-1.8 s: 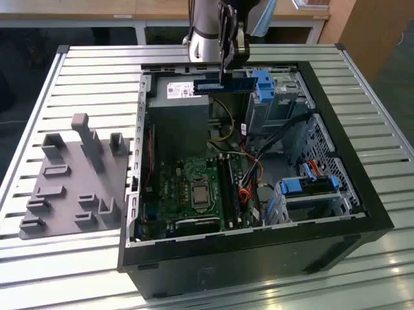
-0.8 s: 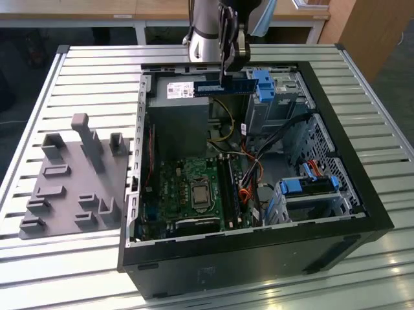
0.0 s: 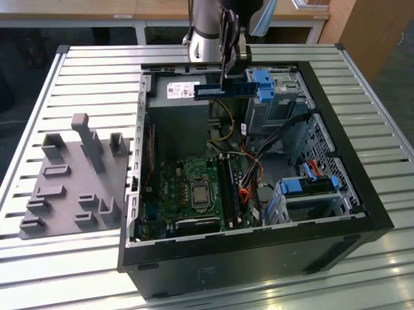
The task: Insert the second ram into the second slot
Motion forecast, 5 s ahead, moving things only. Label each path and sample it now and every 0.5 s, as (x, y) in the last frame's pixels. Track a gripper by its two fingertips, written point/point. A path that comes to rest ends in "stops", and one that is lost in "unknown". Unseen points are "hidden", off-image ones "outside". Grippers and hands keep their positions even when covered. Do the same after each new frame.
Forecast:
blue RAM stick: (226, 91) (226, 93) (227, 95) (227, 96) (227, 96) (227, 96) (227, 96) stops

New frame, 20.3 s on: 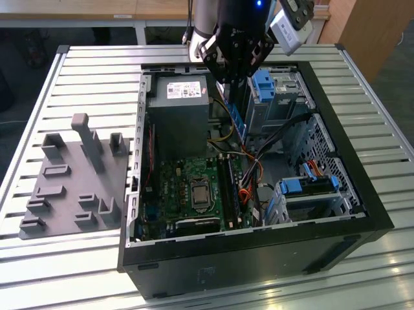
blue RAM stick: (230, 106) (230, 106) (230, 106) (230, 107) (230, 108) (230, 109) (230, 111) (230, 112) (230, 114) stops
gripper: (230, 119)/(229, 119) (230, 119)/(229, 119) (230, 119)/(229, 119) (230, 120)/(229, 120) (230, 120)/(229, 120) (230, 122)/(229, 122) (230, 123)/(229, 123) (230, 125)/(229, 125) stops

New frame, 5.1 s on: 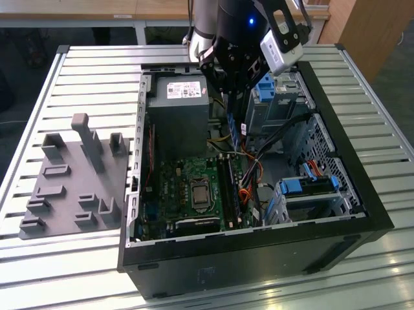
blue RAM stick: (230, 116) (230, 117) (230, 119) (229, 120) (229, 120) (229, 121) (229, 122) (229, 124) (229, 125) stops
gripper: (230, 128)/(229, 128) (229, 129)/(229, 129) (229, 130)/(229, 130) (229, 131)/(228, 131) (229, 132)/(228, 132) (229, 132)/(228, 132) (229, 133)/(228, 133) (229, 134)/(228, 134) stops

